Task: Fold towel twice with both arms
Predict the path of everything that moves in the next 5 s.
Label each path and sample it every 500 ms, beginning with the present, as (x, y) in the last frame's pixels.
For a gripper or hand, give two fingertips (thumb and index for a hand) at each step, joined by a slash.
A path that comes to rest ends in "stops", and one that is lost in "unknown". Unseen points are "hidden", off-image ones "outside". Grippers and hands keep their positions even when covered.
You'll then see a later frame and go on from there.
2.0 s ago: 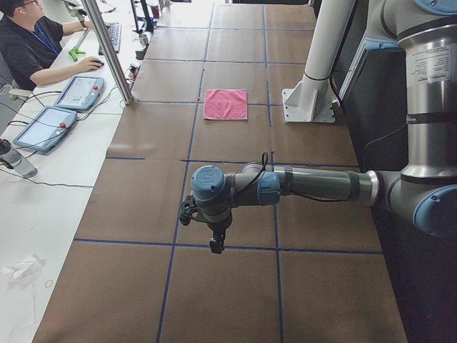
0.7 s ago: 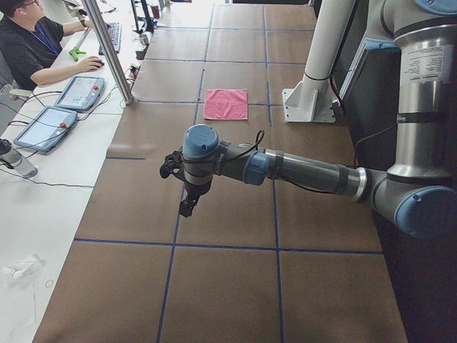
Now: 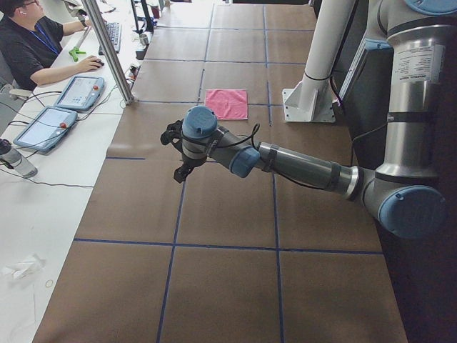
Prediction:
robot's left gripper: (184, 179)/(200, 161) (199, 156)/(208, 138) (218, 130)/(220, 114) (240, 118)/(240, 104) (250, 115)/(249, 106) (249, 118)/(248, 111) (249, 118)/(248, 112) (249, 119)/(248, 113) (249, 119)/(247, 113) (248, 120)/(247, 114) (247, 122)/(246, 116)
robot's right gripper: (225, 2)/outside (224, 17)/(223, 13) (225, 43)/(227, 37) (233, 67)/(236, 61) (238, 77)/(242, 71) (239, 78)/(243, 71) (242, 80)/(245, 73) (245, 86)/(248, 78) (245, 89)/(247, 82) stops

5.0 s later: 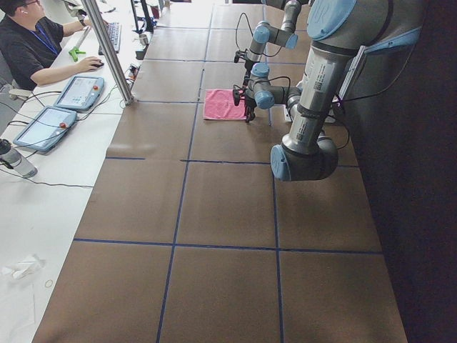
human hand on the right: (96, 60)/(103, 64) (96, 60)/(103, 64) (96, 60)/(103, 64) (96, 60)/(103, 64) (96, 60)/(103, 64) (94, 58)/(101, 60) (93, 55)/(99, 56) (94, 49)/(100, 51) (95, 47)/(101, 50) (94, 58)/(102, 60) (96, 60)/(103, 63)
robot's left gripper: (247, 122)/(246, 116) (246, 121)/(245, 116) (246, 121)/(245, 117) (245, 119)/(245, 118) (243, 117)/(243, 117) (243, 116)/(243, 116) (243, 117)/(243, 117) (243, 117)/(243, 116) (242, 116)/(242, 116) (242, 115)/(242, 115) (244, 105)/(244, 105)
robot's right gripper: (245, 90)/(247, 83) (245, 90)/(247, 83) (245, 90)/(247, 83) (245, 90)/(247, 83) (245, 94)/(248, 88) (245, 94)/(248, 89) (245, 93)/(248, 88) (245, 94)/(248, 89) (245, 93)/(246, 91) (244, 90)/(244, 90) (247, 76)/(247, 76)

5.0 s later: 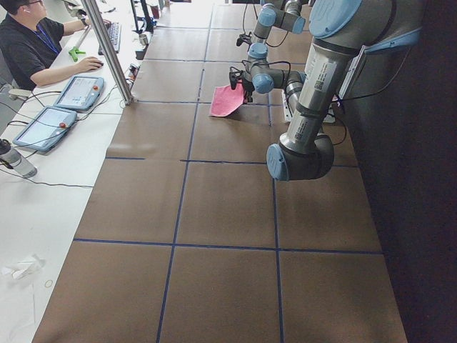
human hand on the left: (99, 25)/(109, 23) (96, 30)/(104, 29) (94, 35)/(100, 35) (93, 35)/(98, 35) (96, 23)/(103, 22) (97, 25)/(106, 23) (97, 26)/(108, 25) stops
robot's left gripper: (245, 104)/(245, 104) (243, 99)/(243, 99) (232, 100)/(232, 100) (224, 103)/(224, 102) (221, 104)/(221, 104) (212, 108)/(212, 106) (208, 111)/(207, 101) (219, 114)/(220, 101) (229, 116)/(228, 107) (228, 119)/(226, 110) (227, 120)/(226, 112)
robot's right gripper: (248, 76)/(248, 76) (248, 78)/(248, 78) (243, 79)/(243, 79) (234, 81)/(234, 81) (228, 82)/(228, 82) (220, 83)/(222, 80) (209, 80)/(214, 72) (208, 66)/(211, 57) (210, 58)/(211, 50) stops

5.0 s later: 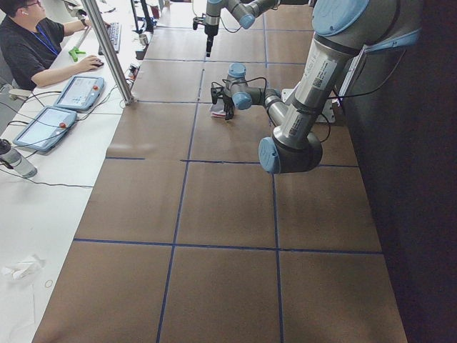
robot's left gripper: (227, 120)/(226, 112) (227, 119)/(226, 111) (227, 117)/(227, 114) (228, 115)/(228, 115) (223, 116)/(223, 116) (224, 118)/(223, 118) (228, 101)/(228, 101) (227, 91)/(227, 91) (228, 89)/(228, 88) (231, 86)/(230, 78) (230, 92)/(231, 80)
robot's right gripper: (210, 58)/(211, 50) (210, 58)/(211, 50) (210, 58)/(211, 50) (210, 58)/(211, 50) (210, 58)/(211, 50) (210, 58)/(211, 49) (211, 56)/(212, 48) (212, 55)/(213, 47) (212, 55)/(213, 47) (211, 55)/(213, 47) (213, 49)/(214, 41)

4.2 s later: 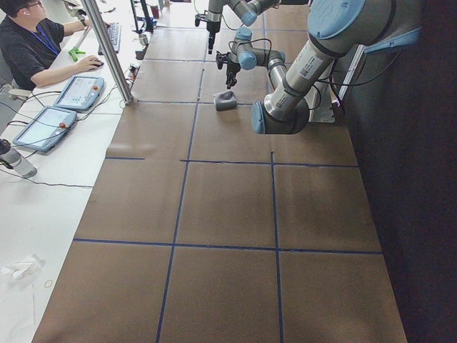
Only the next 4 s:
robot's left gripper: (229, 89)/(228, 85) (232, 86)/(231, 74) (225, 101)/(229, 89) (208, 131)/(218, 118) (200, 179)/(210, 160) (210, 231)/(217, 208) (219, 246)/(225, 222) (224, 249)/(229, 225) (227, 249)/(232, 225)
robot's right gripper: (212, 55)/(213, 47) (211, 53)/(213, 46) (215, 43)/(215, 36) (223, 20)/(220, 13) (231, 5)/outside (240, 5)/outside (242, 6)/outside stops

